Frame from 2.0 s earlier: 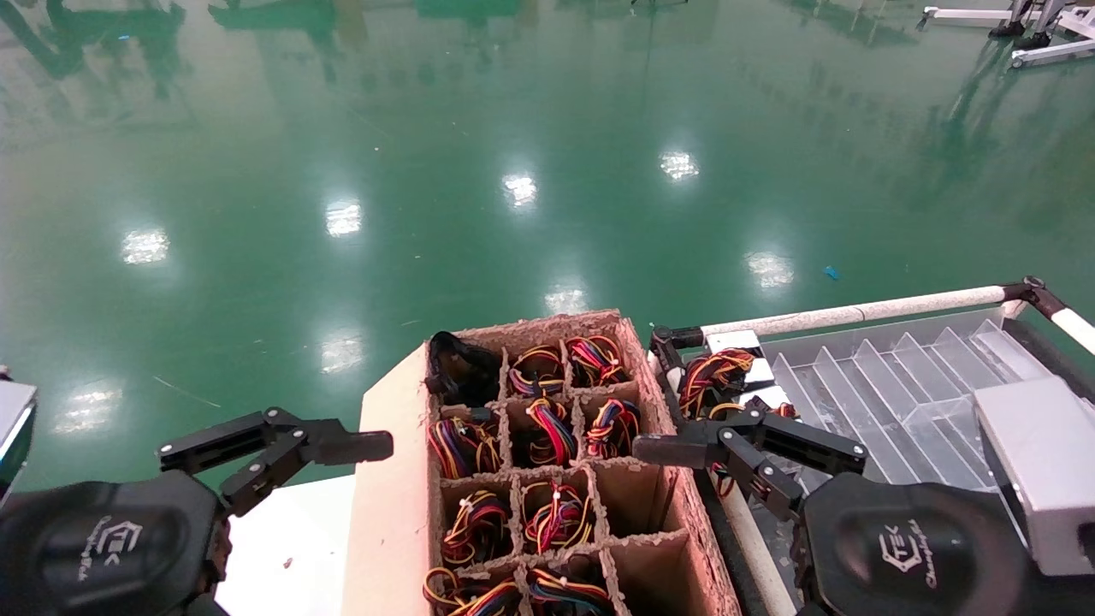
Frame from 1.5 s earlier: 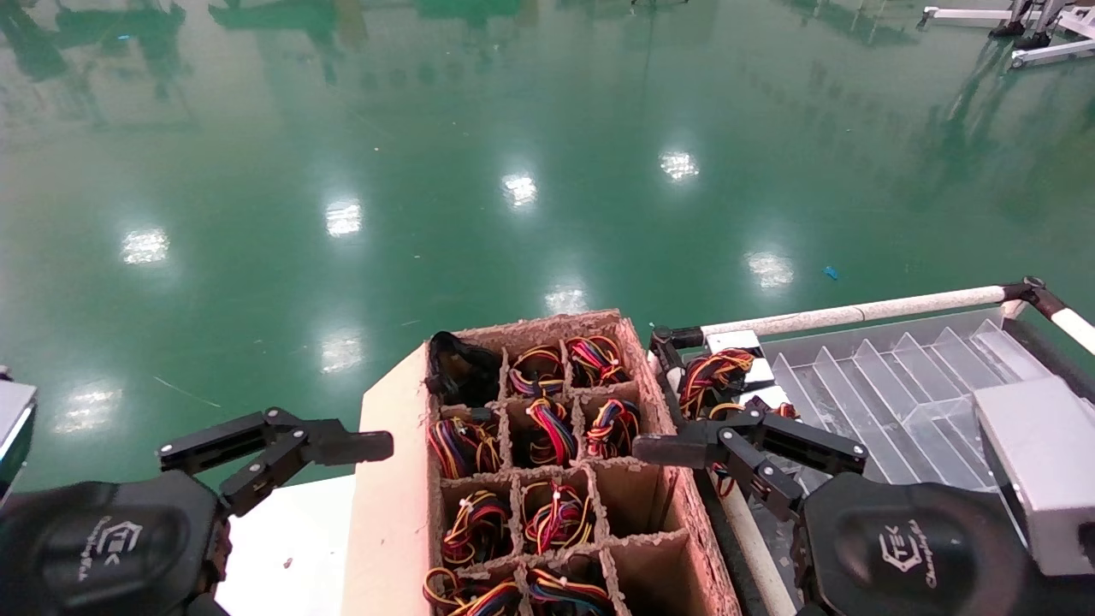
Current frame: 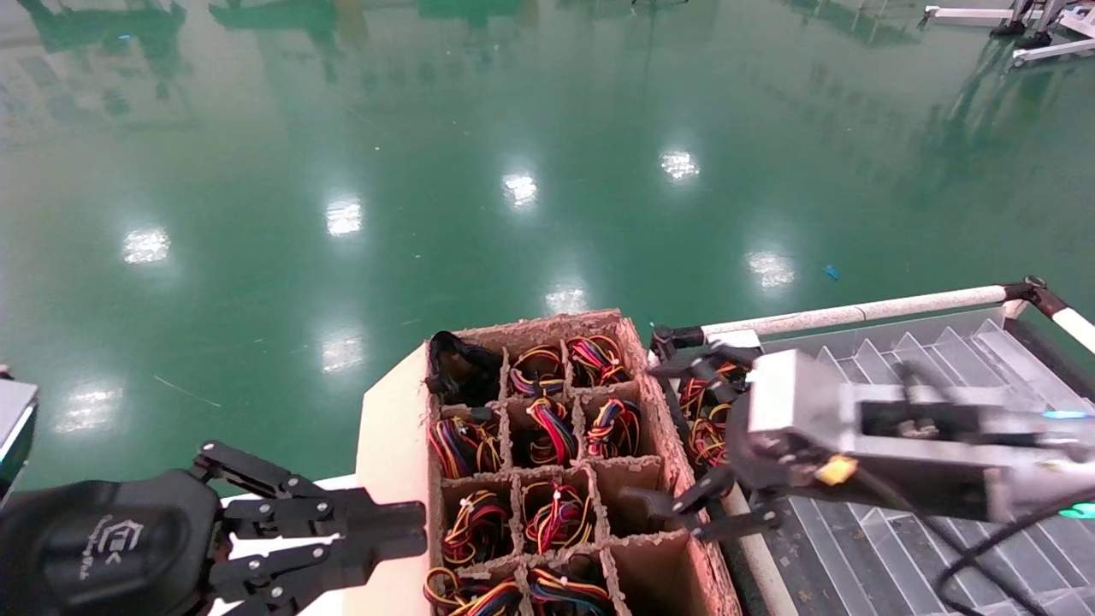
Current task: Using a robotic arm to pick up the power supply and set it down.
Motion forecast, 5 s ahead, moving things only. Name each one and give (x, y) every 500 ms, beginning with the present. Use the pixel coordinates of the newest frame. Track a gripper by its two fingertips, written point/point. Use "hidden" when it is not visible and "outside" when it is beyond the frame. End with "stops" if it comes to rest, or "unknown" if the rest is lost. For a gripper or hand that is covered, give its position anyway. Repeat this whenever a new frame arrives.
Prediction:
grey power supply with coloured cables: (611, 445) (611, 445) (611, 445) (611, 445) (611, 446) (616, 433) (640, 361) (763, 264) (970, 322) (961, 442) (907, 490)
robot's left gripper: (423, 543)/(422, 506) (424, 529)/(423, 519) (424, 529)/(423, 519) (424, 529)/(423, 519) (424, 529)/(423, 519) (424, 529)/(423, 519) (423, 541)/(422, 508) (413, 583)/(413, 475) outside/(398, 451) outside/(390, 443) outside/(390, 443)
robot's right gripper: (627, 494)/(639, 399) (616, 444)/(615, 366) (624, 438)/(615, 372) (619, 445)/(612, 404) (623, 434)/(620, 420) (634, 401)/(633, 394) (668, 285)/(669, 276) (838, 152)/(842, 140) (1059, 217)/(1064, 205) (1072, 358)/(1073, 347) (975, 426)/(975, 415)

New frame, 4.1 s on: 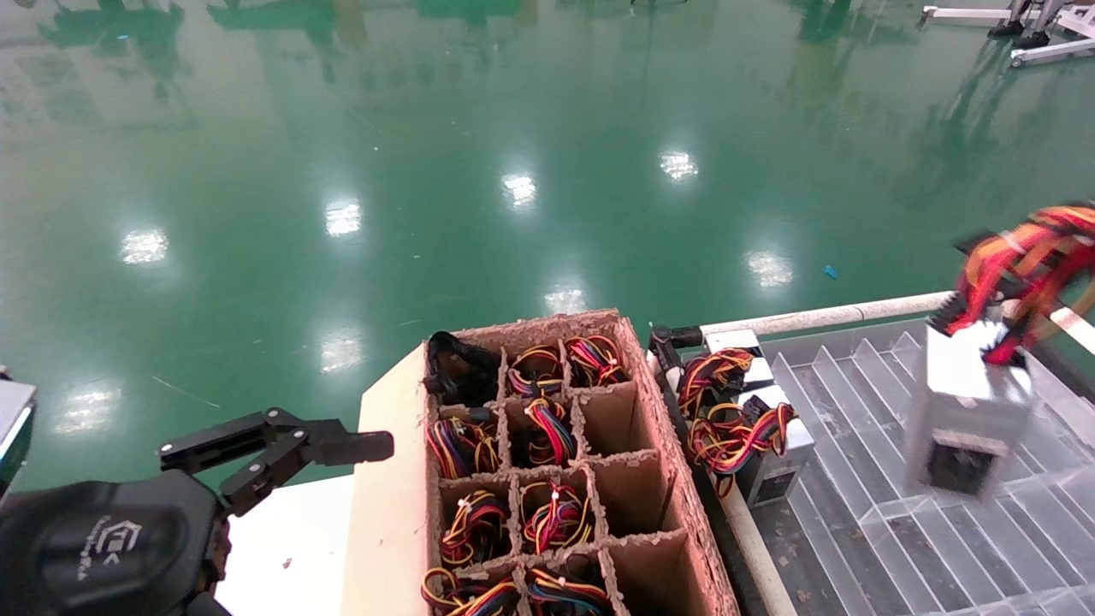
grey power supply with coloured cables: (991, 356) (953, 464) (895, 496) (846, 519) (830, 506) (819, 510) (824, 517) (826, 522) (815, 531) (804, 541) (804, 541)
robot's right gripper: (1080, 247)/(1084, 235) (1056, 378)/(1057, 367) (955, 434)/(954, 423) (888, 439)/(887, 429) (875, 443)/(874, 434) (855, 453)/(854, 444) (869, 462)/(869, 454) (877, 470)/(877, 462) (879, 479)/(877, 455) (852, 500)/(848, 440) (787, 533)/(787, 433)

